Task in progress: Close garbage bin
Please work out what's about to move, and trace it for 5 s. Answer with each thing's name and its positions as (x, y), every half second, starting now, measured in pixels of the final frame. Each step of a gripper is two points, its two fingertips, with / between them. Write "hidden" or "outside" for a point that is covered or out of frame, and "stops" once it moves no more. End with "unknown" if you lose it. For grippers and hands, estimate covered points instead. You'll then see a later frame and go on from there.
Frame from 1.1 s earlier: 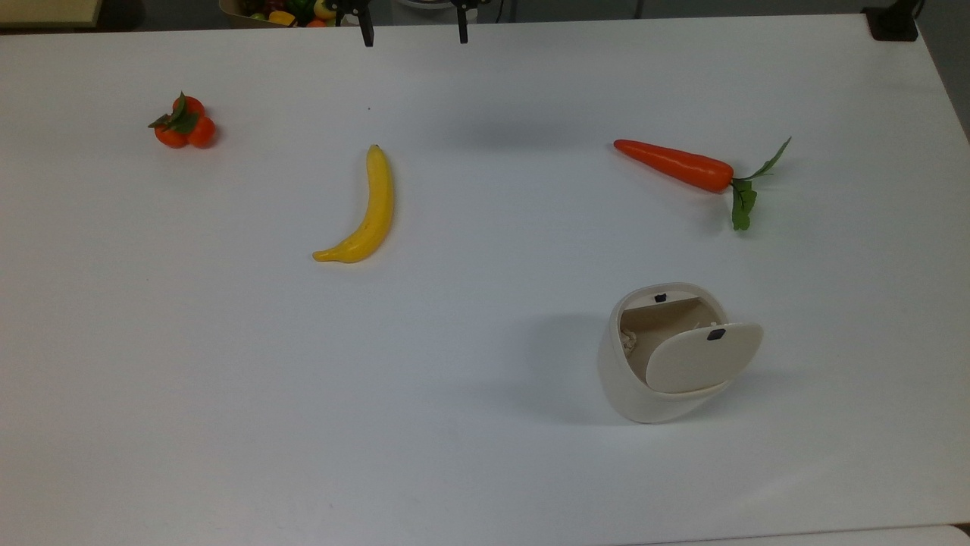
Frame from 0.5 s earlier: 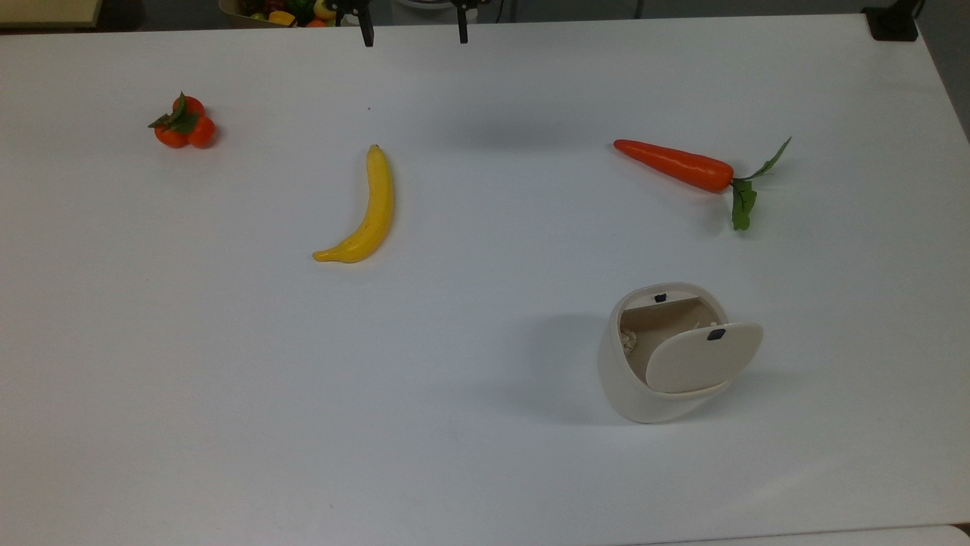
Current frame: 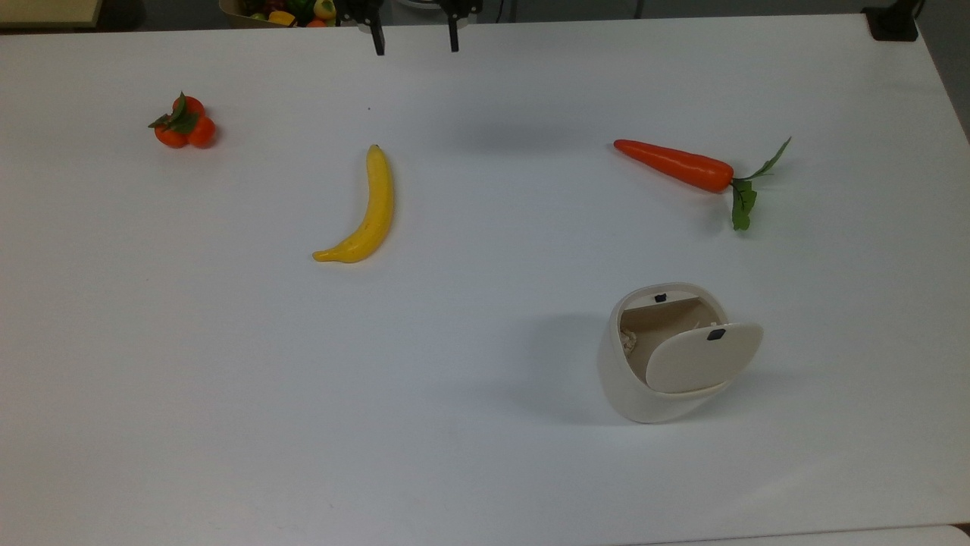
gripper: (383, 52)/(453, 48) (428, 64)/(432, 64) (432, 98)/(433, 97) (445, 116)/(446, 116) (542, 197)/(543, 197) (616, 256)/(617, 256) (670, 304)/(670, 304) (690, 338)/(691, 338) (695, 354)/(696, 354) (693, 357)/(694, 357) (683, 352)/(684, 352)

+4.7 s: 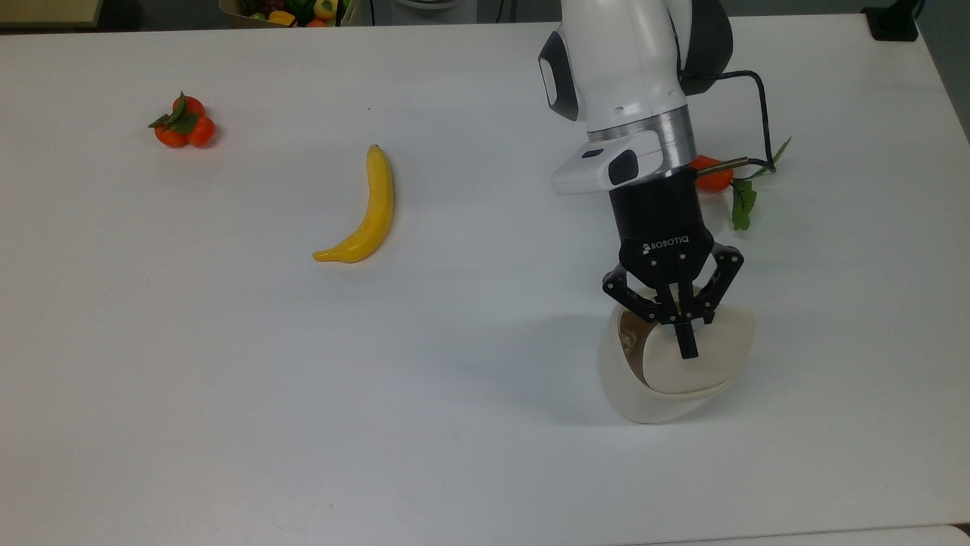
gripper: (690, 356)/(691, 356) (676, 340)/(677, 340) (665, 321)/(665, 321) (653, 320)/(653, 319) (661, 316)/(662, 316) (668, 314)/(668, 314) (657, 283)/(658, 283) (563, 193)/(564, 193) (435, 57)/(456, 56) outside outside

